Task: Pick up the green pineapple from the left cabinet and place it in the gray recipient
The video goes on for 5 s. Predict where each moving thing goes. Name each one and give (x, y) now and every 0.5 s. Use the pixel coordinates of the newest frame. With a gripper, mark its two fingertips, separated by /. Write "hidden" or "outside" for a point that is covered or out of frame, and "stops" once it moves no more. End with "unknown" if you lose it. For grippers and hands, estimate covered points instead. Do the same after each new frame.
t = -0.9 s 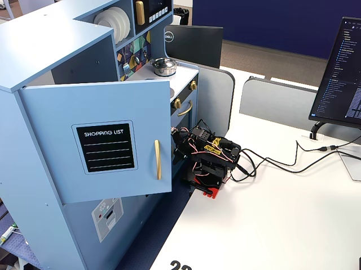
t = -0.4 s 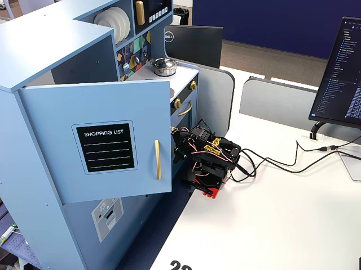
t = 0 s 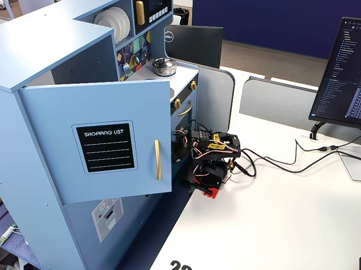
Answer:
green toy pineapple: hidden hidden hidden hidden hidden hidden hidden (155, 82) (134, 80) hidden hidden
black robot gripper: (161, 167)/(161, 164) (148, 154)/(148, 148) (134, 151)/(135, 139) (123, 150)/(124, 137) (116, 149)/(118, 140) (123, 144)/(124, 137) (148, 122)/(150, 115) (151, 88)/(156, 83) (131, 90)/(136, 84) (133, 101)/(140, 92) (143, 96)/(151, 88)

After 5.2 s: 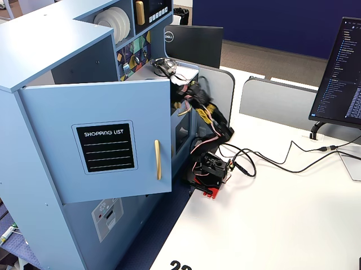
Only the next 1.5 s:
black robot gripper: (147, 95)/(154, 87) (168, 142)/(170, 139) (164, 164)/(166, 161) (172, 164)/(174, 162)

